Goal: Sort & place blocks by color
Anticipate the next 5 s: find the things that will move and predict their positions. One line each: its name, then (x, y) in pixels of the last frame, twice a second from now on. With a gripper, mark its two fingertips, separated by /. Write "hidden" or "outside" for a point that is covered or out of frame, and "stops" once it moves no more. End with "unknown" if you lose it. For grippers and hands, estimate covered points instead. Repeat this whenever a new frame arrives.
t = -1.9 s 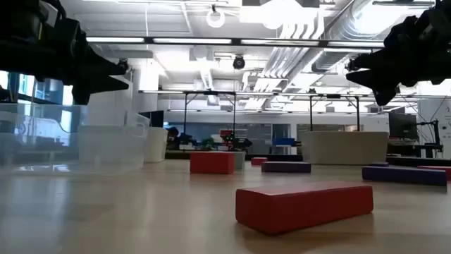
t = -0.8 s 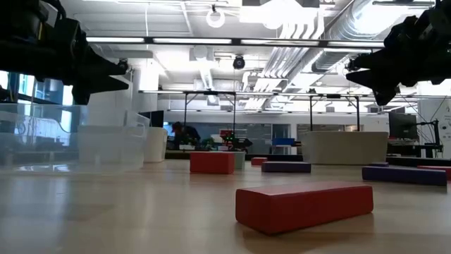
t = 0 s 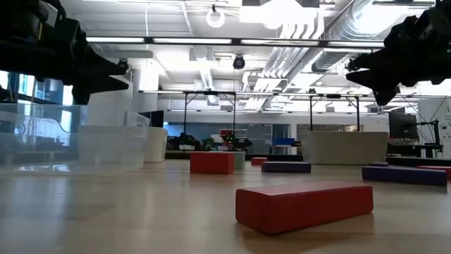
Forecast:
robot's left gripper: (126, 82)/(126, 74) (126, 82)/(126, 74) (126, 82)/(126, 74) (126, 82)/(126, 74) (126, 82)/(126, 74) (126, 82)/(126, 74) (127, 88)/(127, 81) (130, 51)/(127, 44) (155, 21)/(152, 15) (192, 23)/(189, 17) (220, 53)/(216, 47)

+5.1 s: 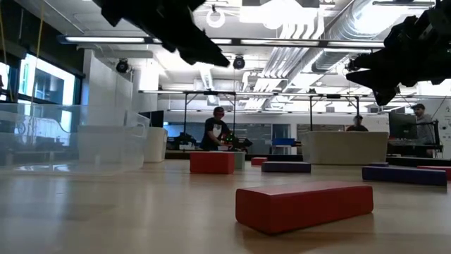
red block: (212, 163) (212, 163) (212, 163) (212, 163) (214, 163) (205, 133) (193, 96) (175, 81) (154, 102) (145, 121) (142, 129)
robot's left gripper: (225, 62)/(221, 56) (232, 104)/(227, 101) (219, 143)/(213, 144) (211, 168)/(204, 171) (212, 166)/(211, 167) (213, 143)/(213, 143) (209, 85)/(209, 85) (177, 77)/(177, 77) (150, 105)/(151, 105) (145, 130)/(145, 130) (150, 137)/(150, 137)

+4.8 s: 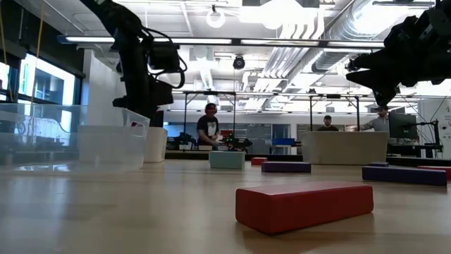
robot's left gripper: (147, 137)/(147, 137) (151, 137)/(151, 137) (149, 137)/(150, 137) (148, 137)/(151, 137) (156, 123)/(160, 123) (193, 80)/(198, 76) (211, 51)/(217, 44) (221, 23)/(227, 14) outside outside (181, 1)/outside
robot's right gripper: (353, 66)/(346, 78) (353, 66)/(346, 78) (353, 66)/(346, 78) (353, 66)/(346, 78) (353, 66)/(346, 78) (352, 66)/(346, 78) (347, 45)/(342, 58) outside/(351, 1) (352, 26)/(348, 36) (360, 71)/(355, 78) (377, 107)/(366, 113)

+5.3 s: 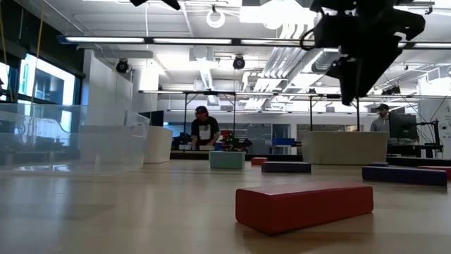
purple block: (378, 168) (378, 168) (378, 168) (378, 168) (378, 168) (381, 168) (361, 150) (335, 118) (316, 93) (328, 105) (336, 122)
robot's left gripper: (181, 1)/outside (181, 1)/outside (181, 1)/outside (181, 1)/outside (181, 1)/outside (181, 1)/outside (181, 1)/outside (182, 2)/outside (179, 15)/(182, 9) (177, 19)/(181, 15) (177, 20)/(180, 15)
robot's right gripper: (358, 98)/(346, 105) (382, 133)/(362, 134) (386, 147)/(364, 147) (394, 161)/(371, 161) (388, 171)/(368, 168) (385, 170)/(377, 169) (361, 151)/(356, 150) (318, 113)/(318, 112) (312, 94)/(314, 93) (326, 106)/(327, 105) (333, 126)/(334, 125)

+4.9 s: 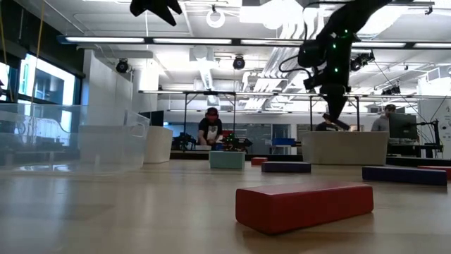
robot's left gripper: (177, 20)/(180, 15) (177, 20)/(180, 15) (177, 20)/(180, 15) (177, 20)/(180, 15) (177, 20)/(180, 15) (174, 23)/(182, 14) (158, 34)/(169, 23) (132, 43)/(145, 30) (98, 48)/(115, 34) (62, 60)/(82, 46) (35, 80)/(61, 63)
robot's right gripper: (333, 123)/(334, 122) (342, 141)/(343, 140) (341, 143)/(342, 142) (341, 143)/(342, 142) (340, 143)/(342, 141) (321, 119)/(325, 117) (309, 90)/(315, 90) (310, 86)/(317, 88) (311, 85)/(318, 88) (302, 77)/(308, 82) (298, 72)/(303, 78)

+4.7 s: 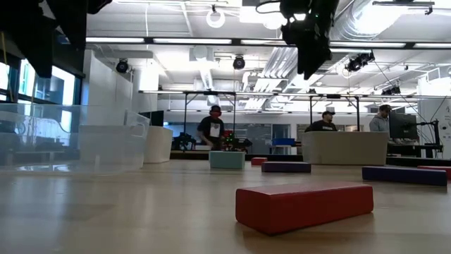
pale green block: hidden hidden hidden hidden hidden hidden (8, 155) (46, 121) (93, 77) (103, 82) (86, 105)
robot's left gripper: (56, 65)/(78, 49) (12, 97)/(41, 77) outside outside outside outside outside (49, 105)/(49, 105) (123, 47)/(123, 47) (108, 81)/(108, 81) (83, 108)/(83, 108)
robot's right gripper: (299, 75)/(305, 80) (297, 72)/(302, 78) (295, 71)/(301, 77) (295, 71)/(301, 77) (294, 71)/(301, 77) (293, 71)/(300, 77) (288, 70)/(295, 76) (288, 70)/(295, 76) (288, 70)/(295, 76) (288, 71)/(294, 77) (291, 76)/(298, 81)

